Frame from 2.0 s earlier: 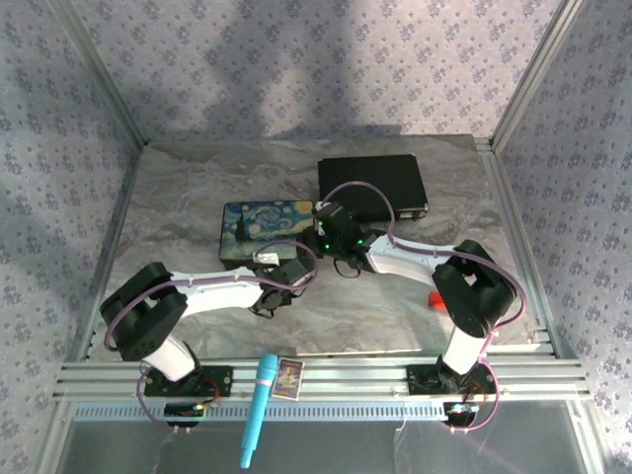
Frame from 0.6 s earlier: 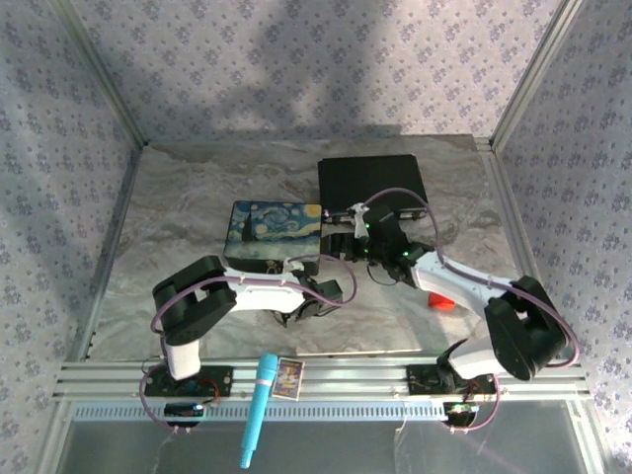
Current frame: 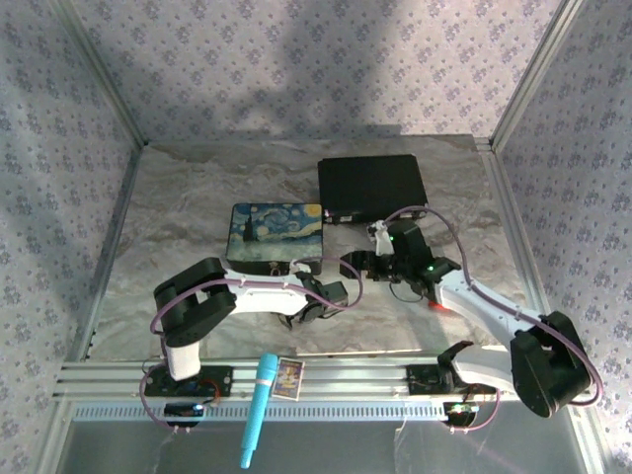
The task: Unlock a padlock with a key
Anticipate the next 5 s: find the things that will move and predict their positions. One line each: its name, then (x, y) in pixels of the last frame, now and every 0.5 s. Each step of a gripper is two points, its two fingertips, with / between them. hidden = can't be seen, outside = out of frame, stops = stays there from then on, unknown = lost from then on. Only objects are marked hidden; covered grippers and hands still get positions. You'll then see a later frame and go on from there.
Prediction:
left gripper: (341, 283)/(347, 299) (299, 269)/(302, 289) (264, 263)/(267, 283) (246, 267)/(251, 286) (246, 271)/(252, 288) (247, 274)/(253, 289) (262, 275)/(261, 294) (296, 260)/(299, 274) (315, 252)/(320, 262) (324, 250)/(328, 259) (322, 251)/(326, 259)
right gripper: (342, 274)/(342, 257) (324, 291)/(323, 273) (300, 302)/(298, 284) (272, 303)/(269, 286) (268, 298)/(264, 285) (265, 294)/(261, 283) (280, 295)/(276, 283) (297, 302)/(295, 289) (302, 304)/(300, 292) (298, 299)/(299, 287) (297, 295)/(300, 284)

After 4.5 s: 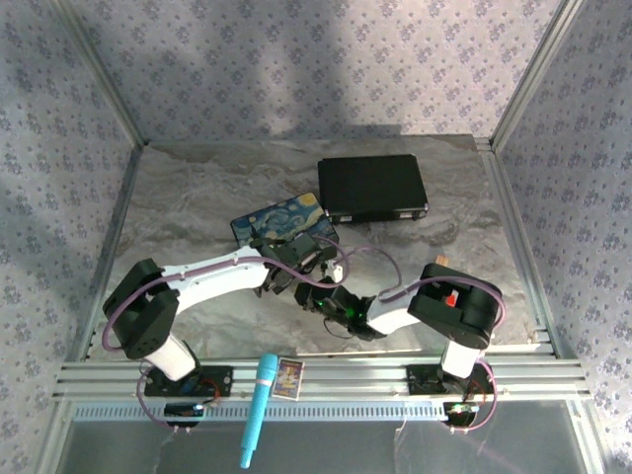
Starry Night painted box: (284, 235) (283, 233) (282, 230) (281, 228) (281, 227) (282, 224) (284, 223) (284, 223) (277, 226) (271, 228) (267, 227)
small metal key: hidden hidden hidden hidden hidden hidden hidden hidden hidden (346, 276) (358, 287)
left gripper: (324, 250)/(328, 259) (322, 251)/(326, 259) (321, 252)/(325, 259) (319, 253)/(323, 260) (320, 253)/(324, 260) (321, 251)/(325, 258) (322, 250)/(326, 257) (323, 250)/(327, 257) (318, 249)/(323, 258) (314, 249)/(320, 259) (293, 240)/(296, 250)
right gripper: (298, 299)/(299, 287) (297, 295)/(300, 284) (296, 291)/(300, 281) (295, 286)/(300, 277) (297, 284)/(302, 275) (305, 277)/(310, 269) (311, 273)/(316, 265) (328, 259)/(331, 251) (334, 262)/(338, 255) (340, 266)/(345, 260) (348, 279)/(355, 277)

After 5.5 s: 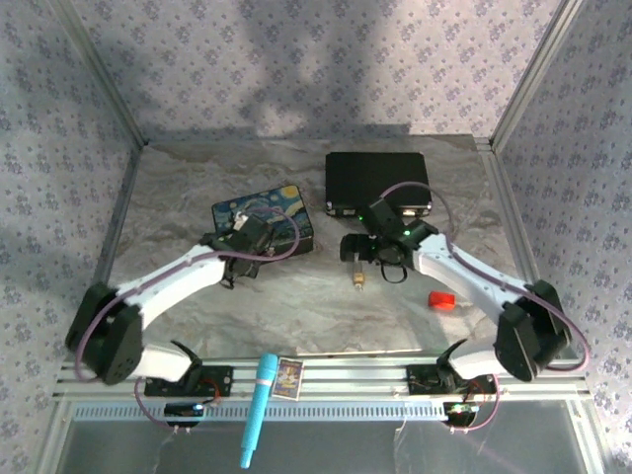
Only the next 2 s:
left gripper: (270, 239)/(269, 253) (225, 241)/(244, 245) (181, 242)/(219, 237) (156, 241)/(207, 230) (159, 238)/(210, 228)
right gripper: (343, 259)/(344, 239) (373, 251)/(395, 240) (403, 244)/(445, 241) (421, 238)/(476, 240) (421, 236)/(476, 238)

